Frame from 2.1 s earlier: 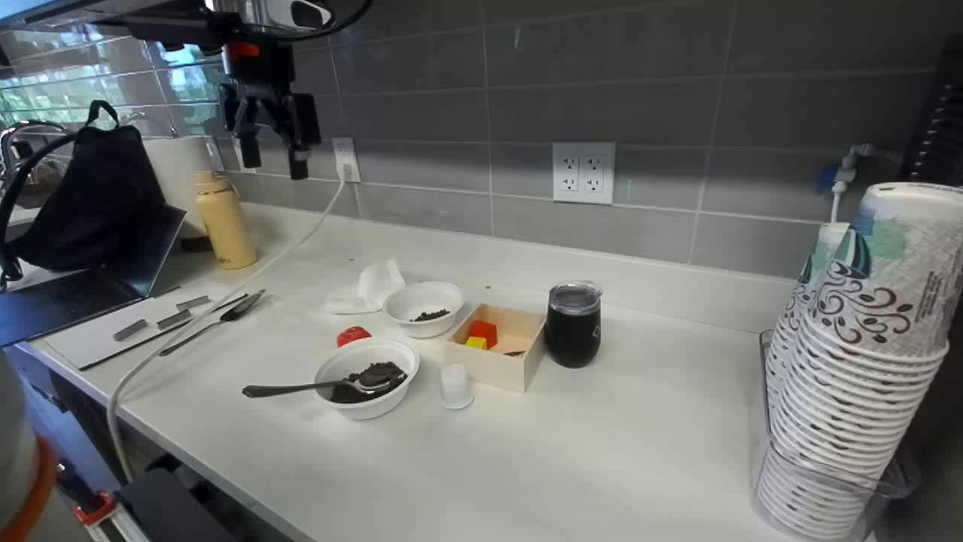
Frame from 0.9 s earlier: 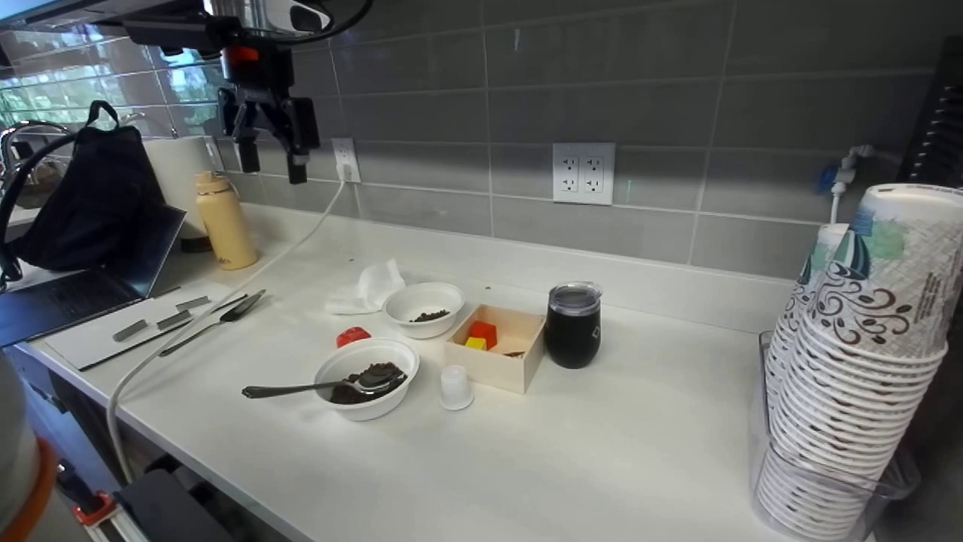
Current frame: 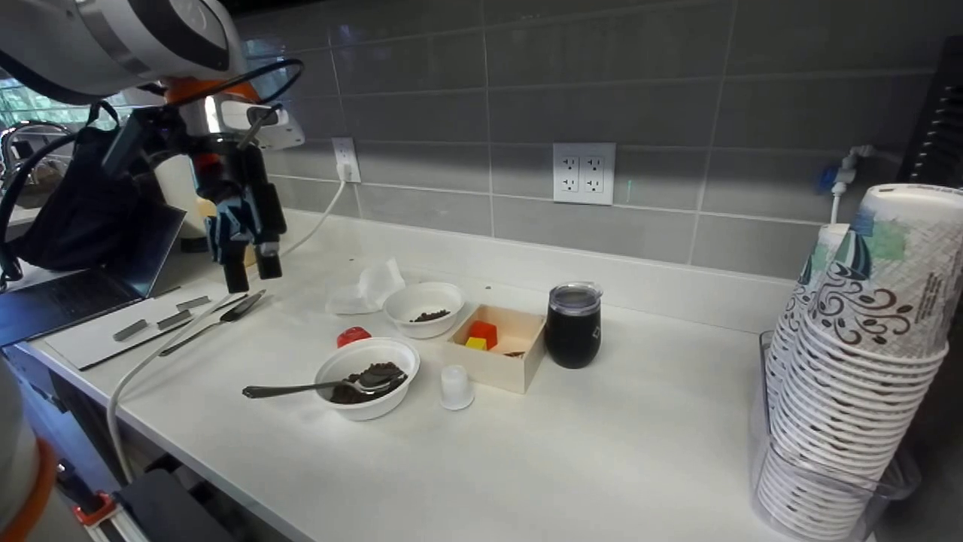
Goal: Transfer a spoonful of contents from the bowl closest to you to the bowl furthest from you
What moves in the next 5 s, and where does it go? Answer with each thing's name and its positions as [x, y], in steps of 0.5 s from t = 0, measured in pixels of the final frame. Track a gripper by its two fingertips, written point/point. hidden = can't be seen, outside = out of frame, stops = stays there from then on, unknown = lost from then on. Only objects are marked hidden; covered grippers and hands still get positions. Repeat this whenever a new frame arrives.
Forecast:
metal spoon: [325, 385] [325, 385] [325, 385] [325, 385] [325, 385] [325, 384] [322, 381] [311, 377] [305, 358] [304, 357] [301, 372]
gripper: [274, 277]/[244, 291] [300, 325]/[266, 342] [286, 361]/[253, 377] [283, 384]/[250, 401] [295, 390]/[266, 408] [294, 399]/[281, 407] [287, 403]/[285, 405] [276, 402]/[275, 403] [266, 371]/[265, 372] [267, 373]/[265, 373] [264, 392]/[262, 392]

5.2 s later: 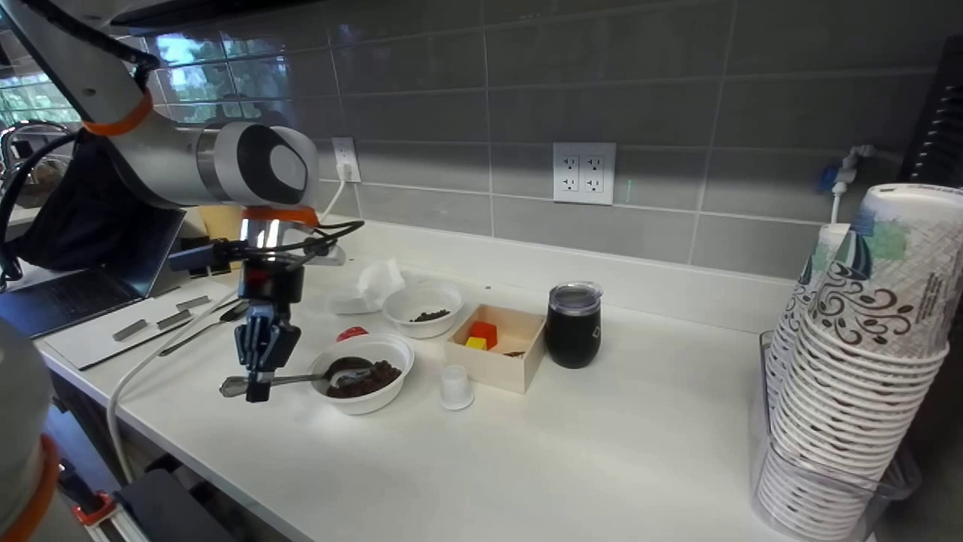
metal spoon: [299, 378] [297, 392] [299, 405] [315, 418] [330, 424] [342, 423] [342, 404] [336, 375] [340, 343] [354, 315] [368, 297]
white bowl full of brown pieces: [361, 373] [362, 386] [367, 397] [383, 407] [389, 412] stops
gripper: [260, 400]/[258, 400] [247, 413]/[245, 413] [254, 429]/[253, 430] [274, 444]/[272, 445] [300, 450]/[297, 452] [310, 451]/[307, 453] [306, 427]/[305, 430] [298, 397]/[296, 400] [295, 366]/[294, 369] [328, 329]/[327, 332] [358, 305]/[357, 308]

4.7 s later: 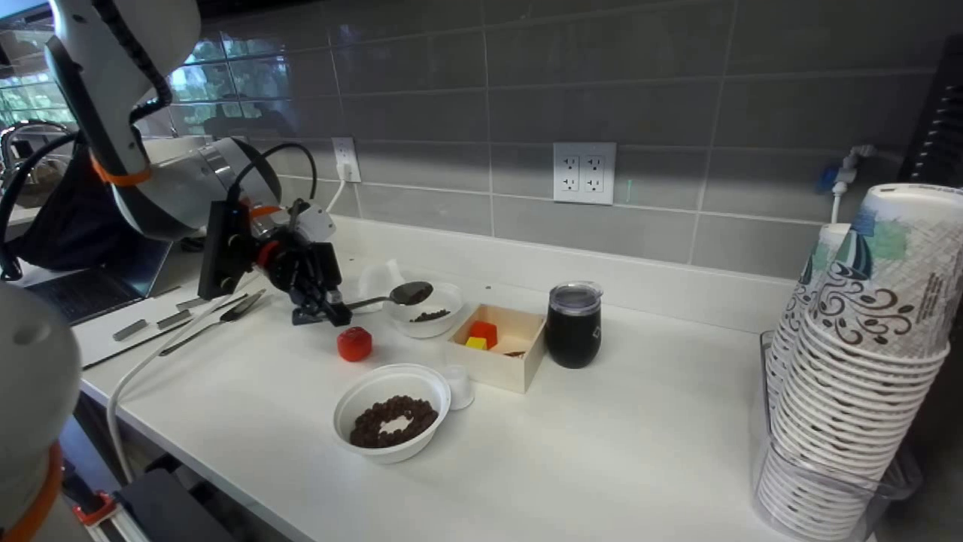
metal spoon: [366, 303] [370, 291] [368, 292] [365, 299] [370, 304] [380, 308] [383, 306] [377, 301] [350, 299] [317, 300] [373, 310]
gripper: [347, 316]/[346, 319] [362, 300]/[361, 303] [363, 301]/[362, 304] [360, 309]/[359, 311] [359, 327]/[357, 329] [366, 331]/[365, 332] [367, 331]/[365, 332] [360, 331]/[358, 331] [332, 323]/[330, 324] [284, 328]/[283, 330] [344, 338]/[343, 340]

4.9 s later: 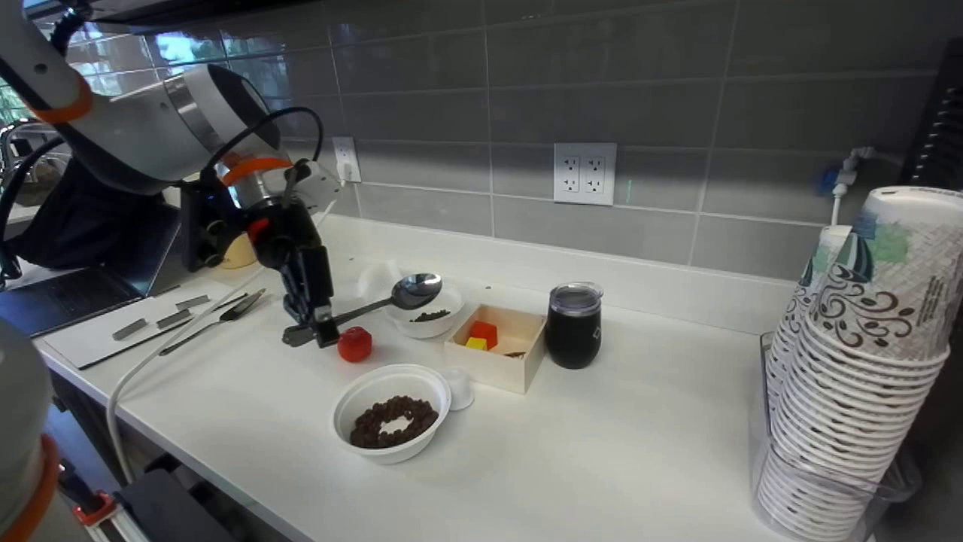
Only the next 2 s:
metal spoon: [366, 309] [419, 320] [440, 329] [458, 338] [474, 346]
gripper: [332, 339]/[331, 341] [392, 353]/[391, 354] [415, 363]/[413, 364] [439, 353]/[437, 354] [452, 357]/[435, 363]

